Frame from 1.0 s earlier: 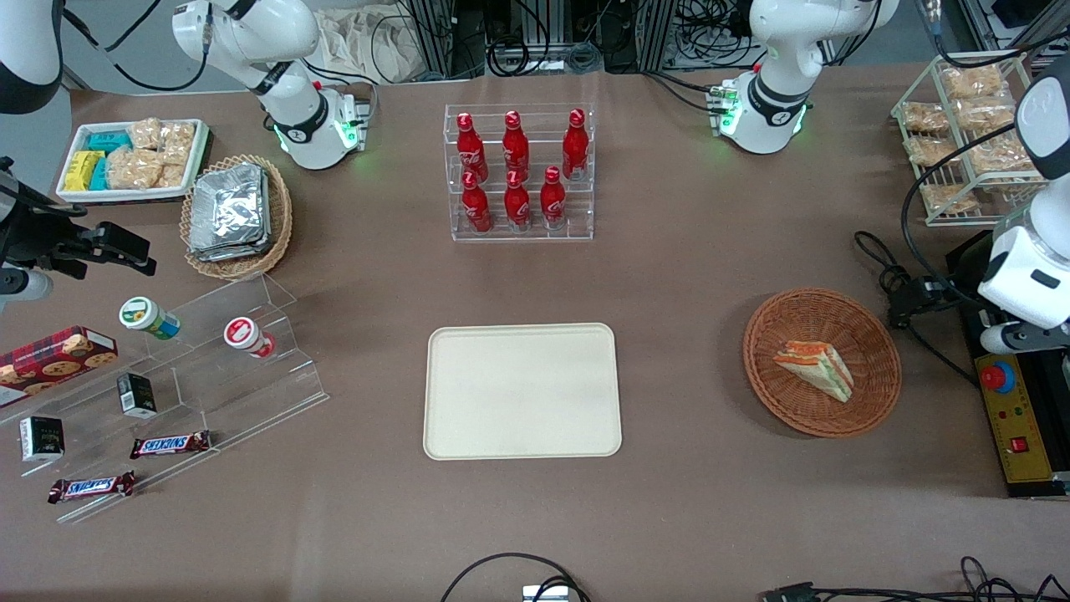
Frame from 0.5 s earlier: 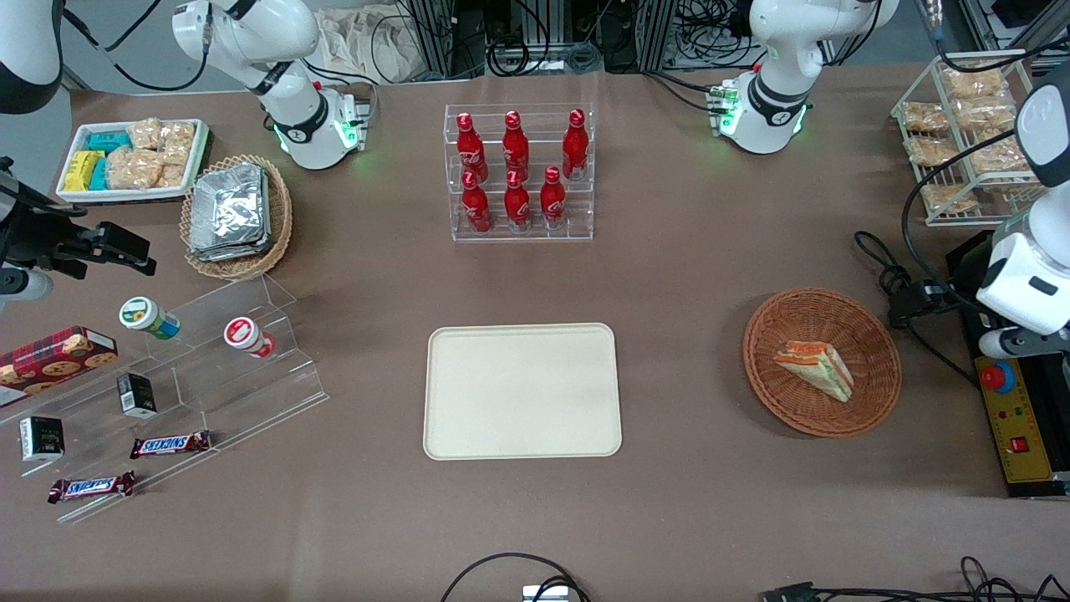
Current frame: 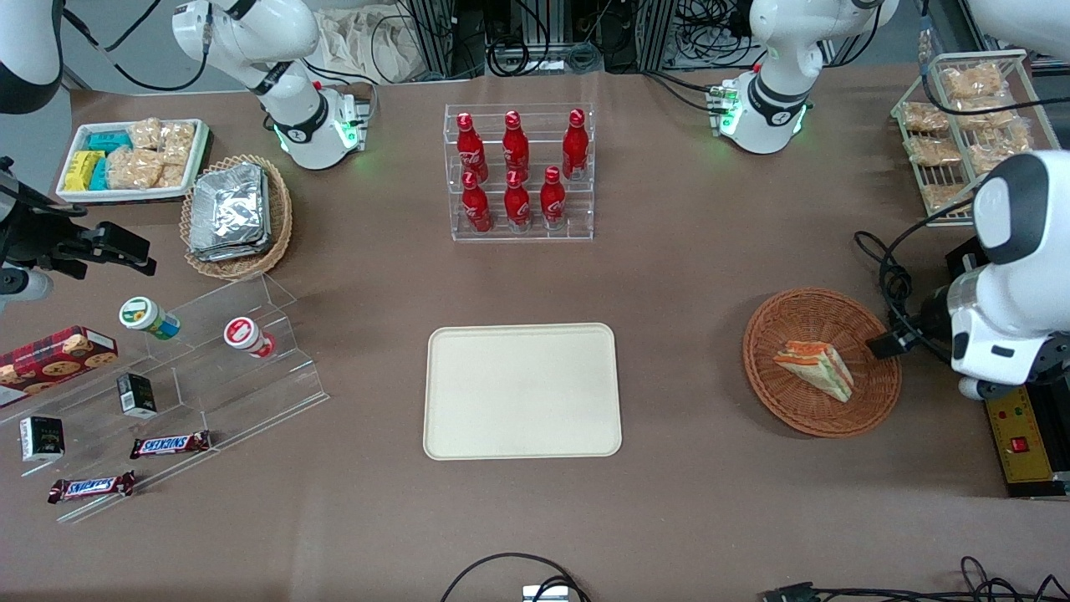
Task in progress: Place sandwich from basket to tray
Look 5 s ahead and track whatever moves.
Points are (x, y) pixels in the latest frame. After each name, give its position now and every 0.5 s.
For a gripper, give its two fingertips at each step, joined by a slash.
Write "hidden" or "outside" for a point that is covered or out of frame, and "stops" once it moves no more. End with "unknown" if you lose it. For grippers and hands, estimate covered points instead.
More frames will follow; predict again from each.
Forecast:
wrapped triangular sandwich: (814, 368) (814, 368) (814, 368) (814, 368) (810, 368) (795, 370) (747, 378) hidden (578, 413) stops
gripper: (872, 345)/(921, 317) (852, 383)/(875, 341) (833, 387)/(847, 343) (815, 381)/(828, 339) (810, 375)/(819, 346) (833, 360)/(838, 348) (737, 364)/(746, 358) (610, 382)/(619, 380) (587, 385)/(596, 384) (576, 401)/(590, 401) (586, 393)/(636, 391)

